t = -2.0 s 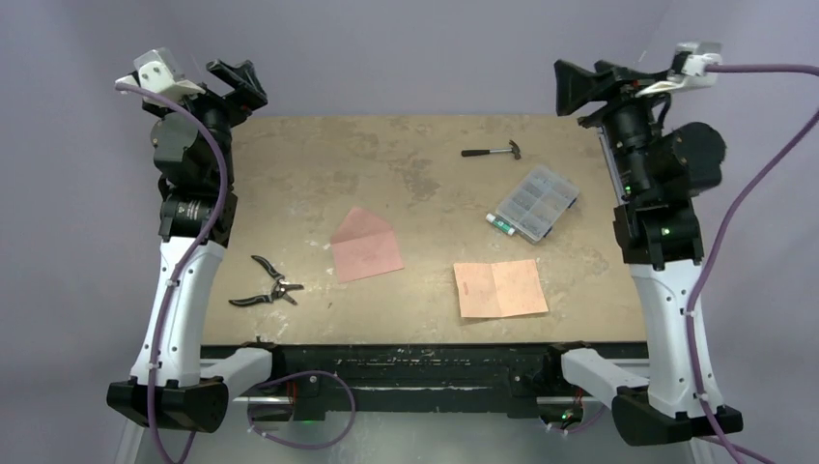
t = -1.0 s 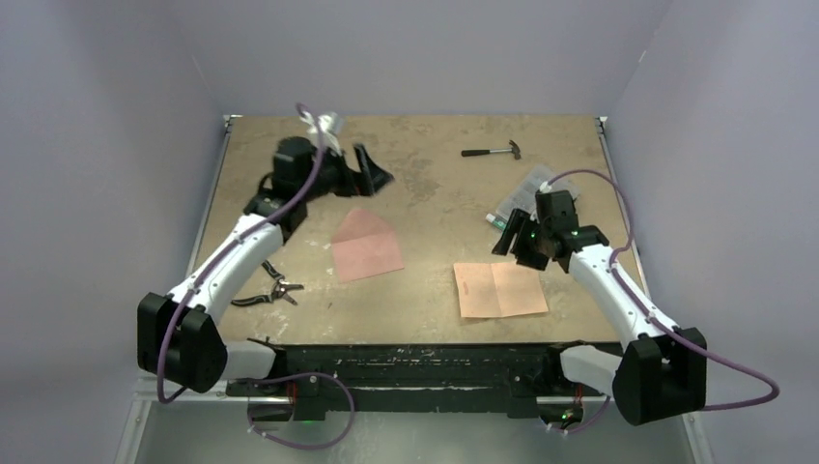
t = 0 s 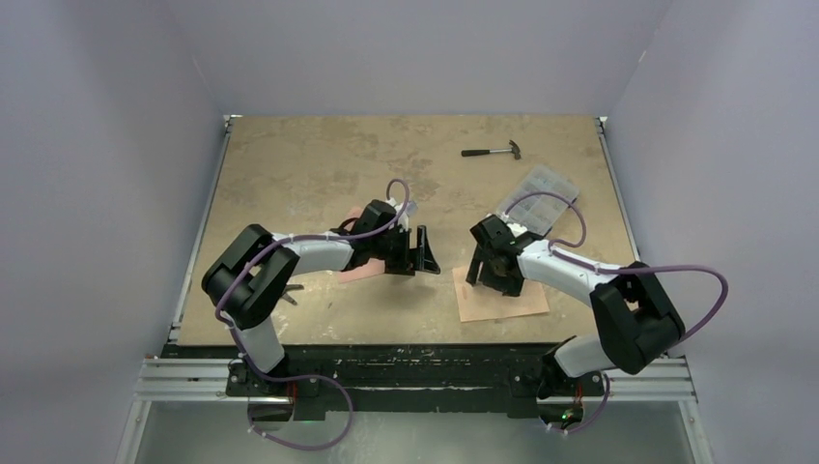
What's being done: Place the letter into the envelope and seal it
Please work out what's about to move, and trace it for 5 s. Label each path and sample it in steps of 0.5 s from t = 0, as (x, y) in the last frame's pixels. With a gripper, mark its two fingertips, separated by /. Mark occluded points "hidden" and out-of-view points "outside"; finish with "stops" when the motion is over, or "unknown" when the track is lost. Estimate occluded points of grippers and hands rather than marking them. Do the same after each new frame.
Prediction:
peach paper letter: (500, 290) (460, 272) (458, 270) (452, 209) (446, 199) (426, 204) (422, 208) (432, 127) (437, 90) (430, 93) (421, 111)
robot's left gripper: (416, 272)/(439, 270) (423, 274)/(440, 269) (425, 274)/(426, 274) (429, 206)/(430, 207) (412, 184)/(412, 186) (405, 181)/(406, 183) (403, 172)/(404, 176) (378, 105)/(409, 123) (386, 93)/(394, 100) (382, 106)/(384, 112) (385, 115)/(385, 115)
robot's right gripper: (474, 285)/(502, 294) (444, 261)/(463, 276) (443, 261)/(463, 275) (443, 163)/(476, 163) (453, 136)/(479, 109) (437, 179)/(449, 151) (428, 177)/(428, 177) (451, 107)/(451, 107) (471, 67)/(471, 67) (455, 78)/(455, 78) (442, 93)/(442, 93)

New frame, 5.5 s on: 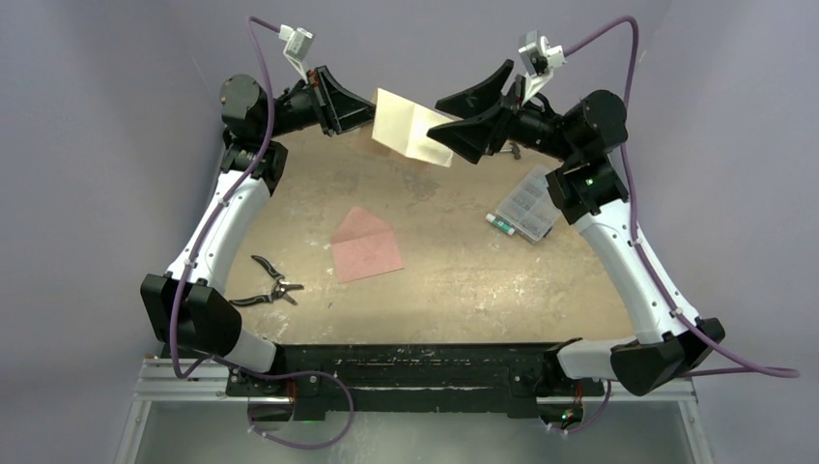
peach paper letter: (412, 128) (400, 143) (393, 159) (395, 162) (408, 143) (412, 142) (406, 156) (403, 169) (406, 175) (408, 175) (404, 143)
robot's left gripper: (385, 109)/(385, 110) (384, 123)/(384, 124) (380, 144)/(380, 146) (383, 147)/(383, 149) (379, 132)/(380, 156) (353, 90)/(374, 109) (376, 122)/(387, 139) (402, 146)/(404, 168) (403, 165)/(402, 176) (401, 177)/(401, 179) (396, 138)/(396, 140)
robot's right gripper: (430, 127)/(438, 102) (429, 126)/(448, 104) (420, 158)/(429, 138) (412, 159)/(412, 159) (422, 133)/(422, 133) (428, 141)/(428, 141) (421, 152)/(421, 152) (418, 151)/(418, 151) (417, 163)/(417, 163) (414, 164)/(414, 164) (442, 138)/(462, 123)

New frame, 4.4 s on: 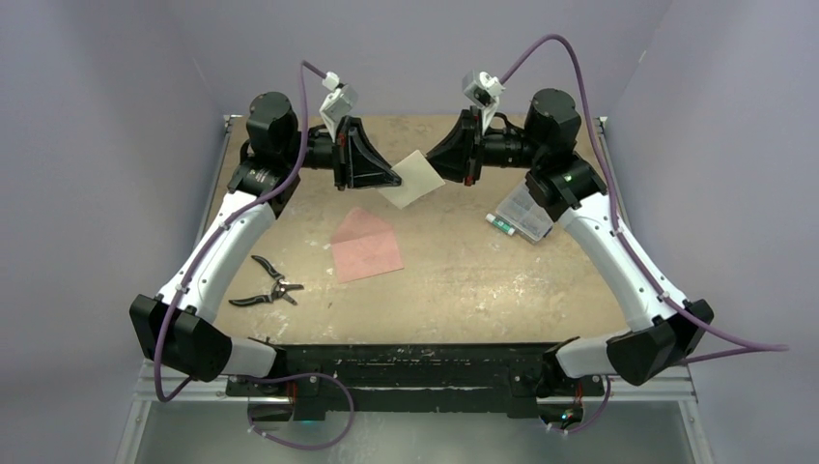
peach paper letter: (409, 179) (403, 152) (406, 114) (404, 112) (405, 118) (406, 143) (407, 168) (395, 173) (391, 176) (397, 199) (410, 215)
pink envelope: (366, 247) (366, 247) (366, 247) (366, 247) (366, 247) (366, 247) (366, 247) (366, 247) (367, 246) (375, 243) (396, 254)
robot's left gripper: (401, 177)/(401, 179) (396, 147)/(397, 148) (393, 116)/(393, 117) (392, 115)/(392, 116) (393, 116)/(393, 118) (374, 126)/(393, 131) (313, 252)/(340, 244) (341, 288)/(348, 287) (346, 284)/(350, 283) (345, 271)/(349, 271) (359, 250)/(362, 250)
robot's right gripper: (414, 165)/(414, 165) (429, 142)/(447, 126) (438, 124)/(452, 115) (423, 128)/(424, 112) (410, 113)/(411, 107) (420, 101)/(420, 101) (414, 162)/(414, 162) (395, 179)/(395, 179) (393, 172)/(393, 172) (398, 194)/(398, 194) (414, 220)/(414, 220)

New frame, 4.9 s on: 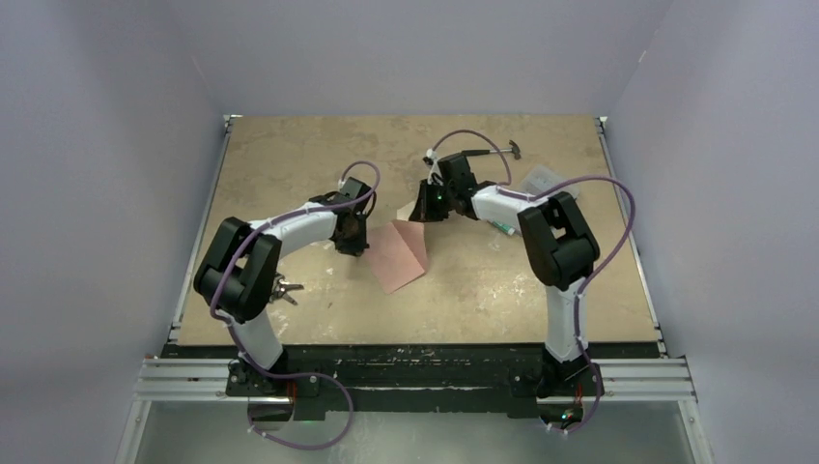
peach paper letter: (409, 215) (416, 210) (422, 215) (424, 254) (421, 253) (418, 252) (413, 252) (407, 251) stops
robot's left gripper: (356, 253)/(360, 253) (365, 242)/(368, 243) (356, 245)/(370, 244) (365, 252)/(378, 251) (360, 258)/(376, 256) (367, 259)/(381, 257) stops
robot's right gripper: (410, 220)/(411, 220) (436, 211)/(436, 211) (422, 212)/(422, 212) (428, 250)/(428, 250) (429, 253)/(429, 253) (422, 246)/(422, 246) (417, 247)/(417, 247) (410, 247)/(410, 247) (399, 245)/(405, 246) (406, 240)/(422, 241) (408, 243)/(418, 244)

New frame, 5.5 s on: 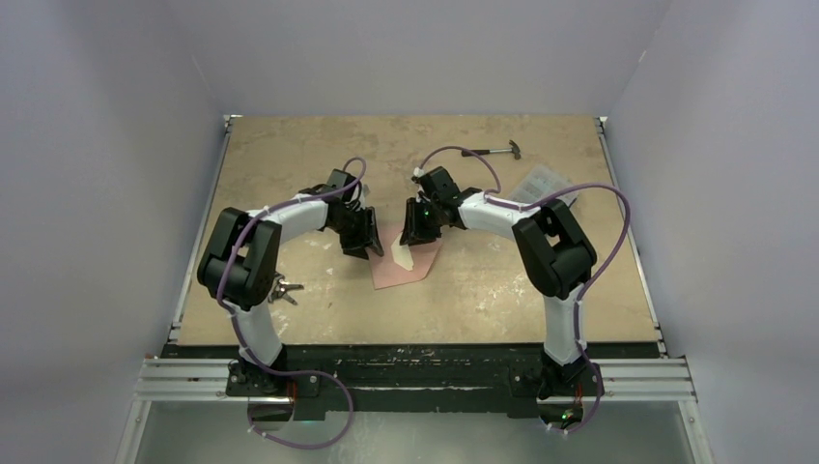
green and white glue stick: hidden hidden hidden hidden hidden hidden (500, 224) (500, 224) (500, 224) (497, 225) (479, 215)
robot's left gripper: (369, 257)/(382, 253) (371, 256)/(383, 252) (357, 254)/(377, 249) (367, 263)/(381, 259) (377, 270)/(387, 266) (380, 272)/(390, 267) (359, 247)/(374, 243) (351, 218)/(368, 212) stops
robot's right gripper: (401, 243)/(408, 243) (397, 244)/(404, 244) (399, 237)/(414, 238) (406, 252)/(418, 253) (403, 257)/(414, 258) (399, 258)/(410, 259) (420, 209)/(437, 208) (485, 216)/(504, 211) (487, 224)/(505, 220) (489, 225)/(506, 221) (484, 223)/(490, 223)

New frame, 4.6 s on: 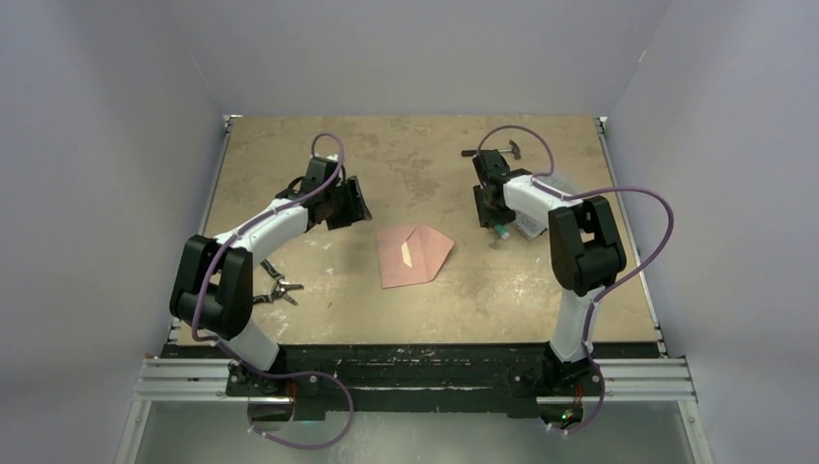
green and white glue stick: (496, 226) (474, 212) (442, 180) (427, 174) (422, 178) (418, 183) (419, 184) (421, 183) (423, 182) (426, 187) (423, 204)
robot's left gripper: (352, 222)/(370, 216) (360, 217)/(379, 211) (406, 194)/(420, 192) (424, 184)/(432, 181) (424, 192)/(427, 192) (417, 196)/(420, 198) (412, 198)/(415, 201) (412, 195)/(414, 200) (416, 193)/(418, 198) (419, 195)/(420, 200) (415, 212)/(416, 216)
robot's right gripper: (490, 225)/(503, 222) (477, 220)/(482, 219) (437, 166)/(441, 168) (421, 170)/(424, 172) (416, 165)/(427, 170) (416, 178)/(423, 179) (417, 178)/(419, 178) (426, 177)/(428, 177) (435, 176)/(436, 176) (439, 182)/(441, 182) (425, 178)/(436, 179)

